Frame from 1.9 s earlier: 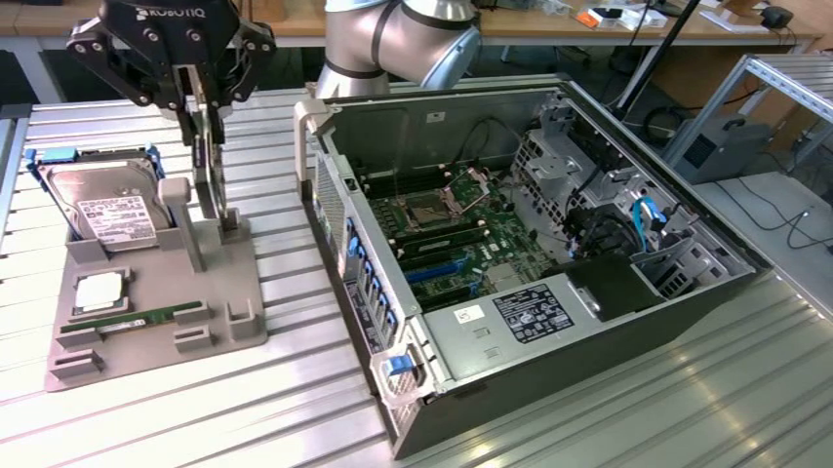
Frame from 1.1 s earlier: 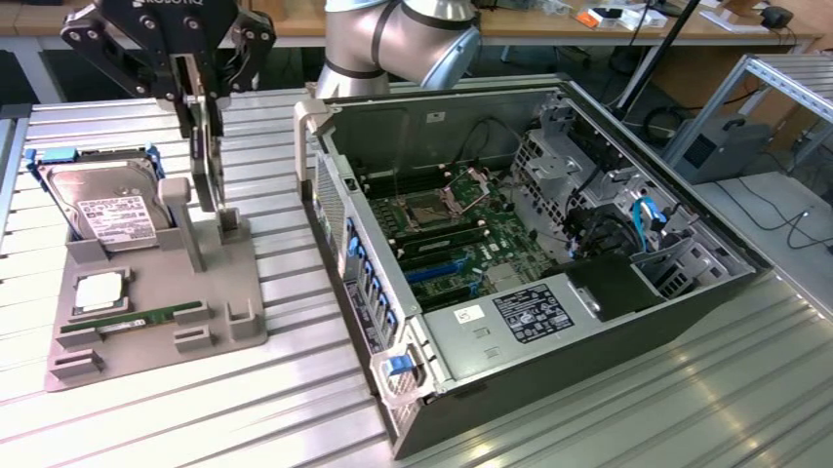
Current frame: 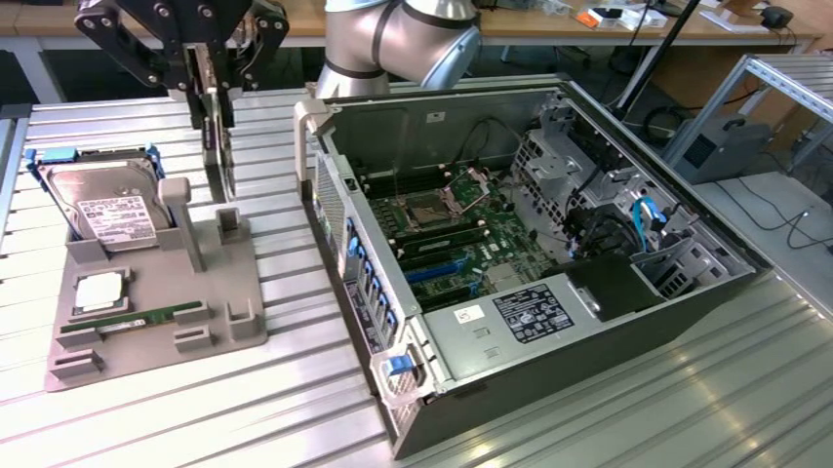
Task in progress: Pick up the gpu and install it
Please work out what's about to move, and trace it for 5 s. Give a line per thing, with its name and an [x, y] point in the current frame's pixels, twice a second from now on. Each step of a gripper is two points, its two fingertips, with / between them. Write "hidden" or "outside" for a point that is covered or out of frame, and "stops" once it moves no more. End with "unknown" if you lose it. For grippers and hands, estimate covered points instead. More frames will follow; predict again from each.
graphics card: [216, 138] [237, 135] [259, 133] [280, 131] [291, 130] [299, 130] [304, 130] [310, 130] [318, 130] [328, 130] [338, 130]
gripper: [220, 120]/[198, 121] [244, 118]/[223, 119] [266, 116]/[246, 117] [281, 115]/[261, 116] [296, 114]/[277, 115] [302, 114]/[282, 115] [306, 115]/[287, 116] [313, 115]/[294, 116] [318, 115]/[300, 116] [324, 115]/[306, 116] [336, 114]/[318, 115]

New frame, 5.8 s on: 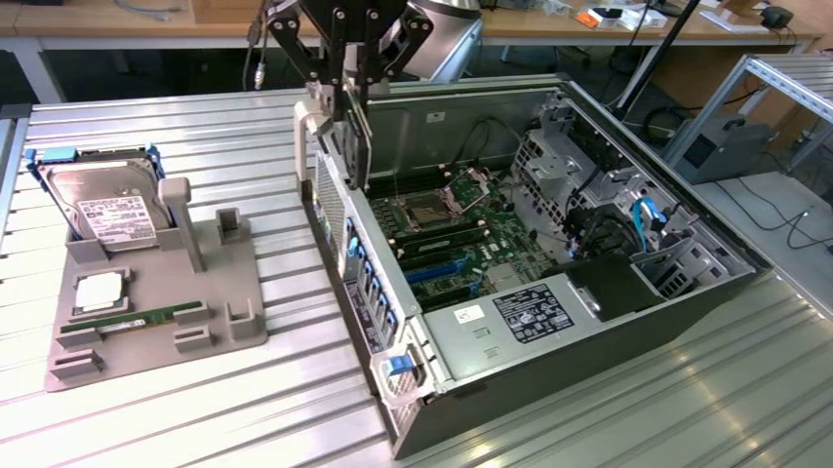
graphics card: [354, 130] [361, 130] [373, 130] [388, 130] [403, 131] [423, 133] [443, 136] [461, 139] [473, 143] [486, 147] [499, 151]
gripper: [351, 114]/[333, 115] [361, 113]/[343, 114] [371, 113]/[354, 114] [386, 113]/[369, 114] [400, 114]/[384, 115] [418, 117]/[402, 118] [440, 121]/[425, 122] [459, 125]/[444, 126] [476, 128]/[462, 129] [491, 134]/[477, 134] [505, 139]/[492, 141]

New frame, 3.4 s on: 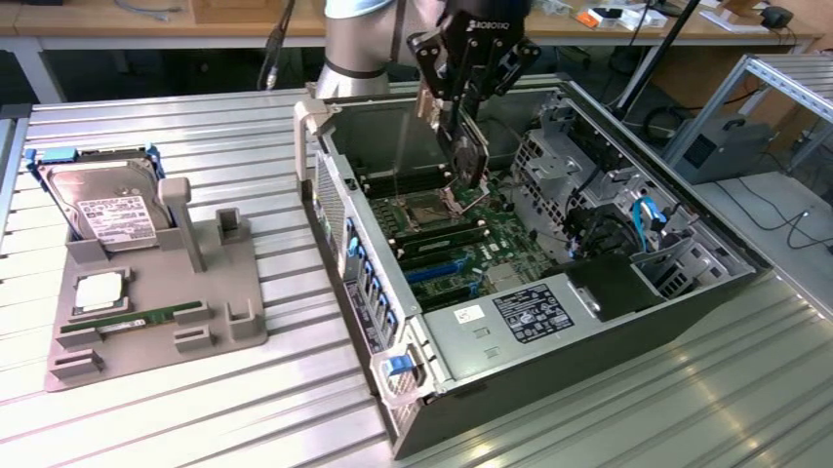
graphics card: [458, 138] [471, 142] [484, 146] [496, 150] [509, 155] stops
gripper: [455, 124]/[440, 125] [472, 127]/[458, 128] [487, 132]/[474, 134] [502, 138]/[489, 139] [514, 147]/[502, 148] [520, 151]/[508, 152] stops

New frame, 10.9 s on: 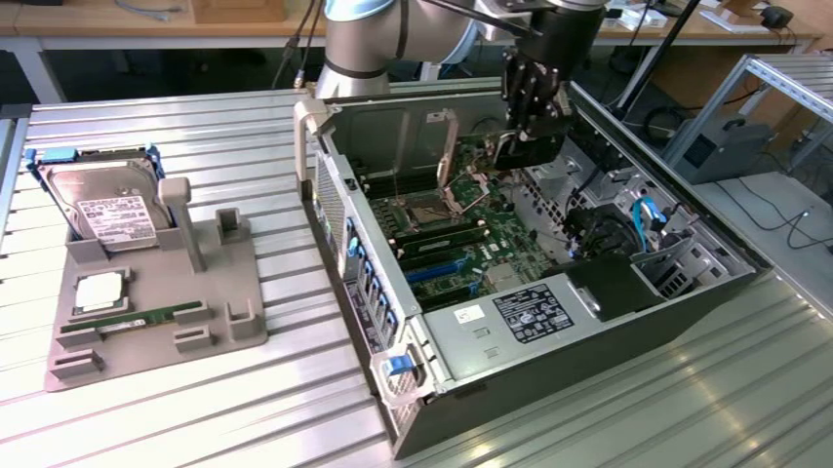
graphics card: [502, 149] [499, 152] [495, 156] [495, 163] [495, 167] [495, 169] [495, 171] [495, 173] stops
gripper: [511, 140]/[516, 149] [506, 141]/[513, 150] [503, 145]/[509, 154] [502, 149]/[509, 158] [503, 155]/[510, 164] [503, 157]/[510, 166] [503, 159]/[509, 167] [503, 160]/[509, 169] stops

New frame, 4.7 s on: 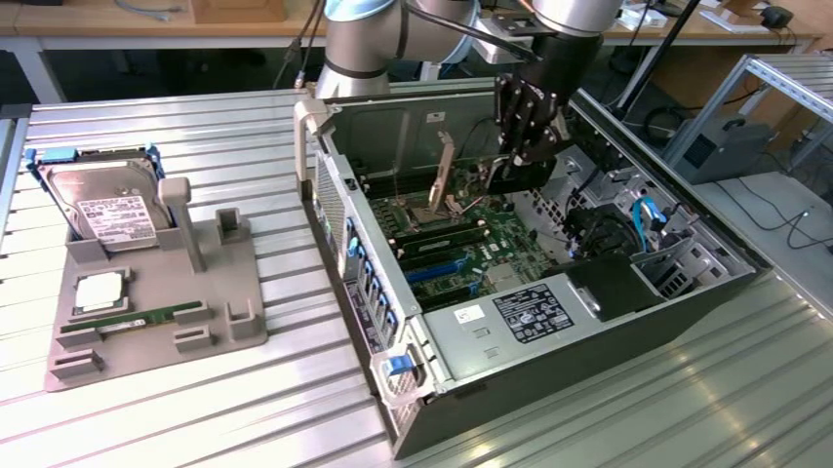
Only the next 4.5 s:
graphics card: [495, 177] [492, 180] [489, 182] [486, 186] [483, 193] [478, 201] [471, 210] [465, 218] [457, 227] [453, 231]
gripper: [502, 165]/[509, 174] [501, 167]/[508, 176] [498, 168]/[505, 177] [496, 170]/[503, 179] [495, 176]/[501, 186] [489, 186]/[495, 195] [482, 195]/[488, 205] [476, 205]/[482, 215] [465, 213]/[471, 223] [459, 220]/[465, 230]

